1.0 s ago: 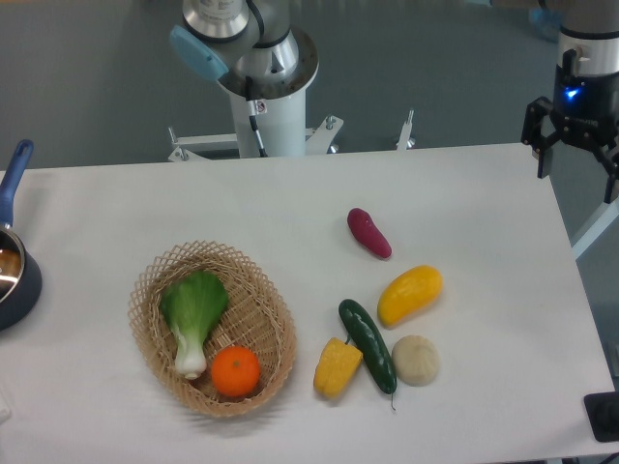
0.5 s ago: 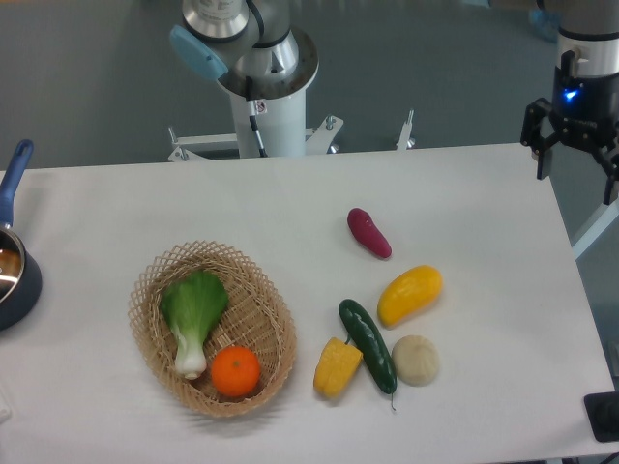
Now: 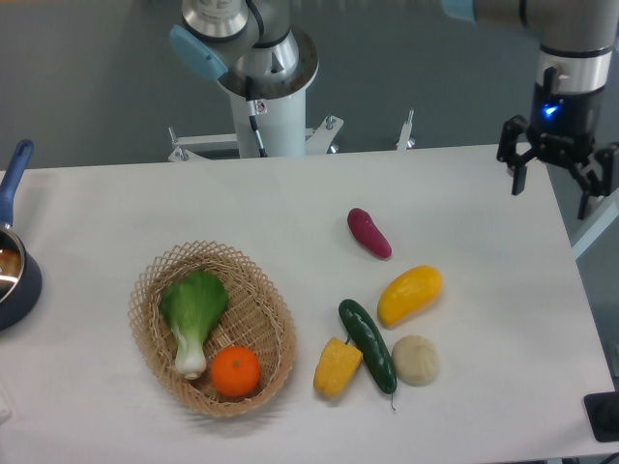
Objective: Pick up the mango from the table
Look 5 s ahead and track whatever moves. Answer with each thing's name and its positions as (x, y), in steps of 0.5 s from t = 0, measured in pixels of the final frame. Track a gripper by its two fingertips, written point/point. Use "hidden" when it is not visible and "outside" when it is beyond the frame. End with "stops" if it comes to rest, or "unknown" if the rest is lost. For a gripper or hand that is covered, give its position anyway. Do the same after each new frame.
yellow mango: (410, 295) (410, 295) (410, 295) (410, 295) (410, 295) (408, 295) (406, 296) (403, 297) (411, 303) (439, 317) (473, 319)
gripper: (579, 216)/(517, 195) (540, 235)/(481, 215) (481, 269)/(430, 245) (453, 298)/(406, 272) (439, 305)/(395, 278) (426, 305)/(384, 276) (426, 301)/(386, 272) (428, 298)/(396, 274) (428, 299)/(410, 286) (458, 320)/(432, 308) (502, 316)/(467, 308)

